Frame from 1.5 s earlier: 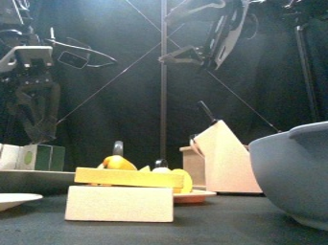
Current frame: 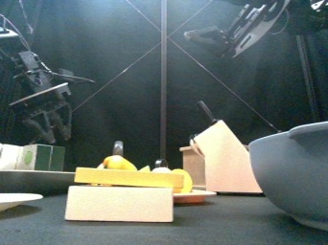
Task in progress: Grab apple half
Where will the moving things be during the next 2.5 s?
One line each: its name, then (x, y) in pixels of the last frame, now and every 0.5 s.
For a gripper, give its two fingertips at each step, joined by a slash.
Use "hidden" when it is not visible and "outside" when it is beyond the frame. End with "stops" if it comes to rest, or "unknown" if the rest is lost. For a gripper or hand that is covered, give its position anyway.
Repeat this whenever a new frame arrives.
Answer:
left gripper: (51, 143)/(67, 140) (36, 157)/(72, 159) (43, 169)/(80, 170) (45, 173)/(82, 174) (44, 177)/(81, 177) (45, 180)/(80, 180)

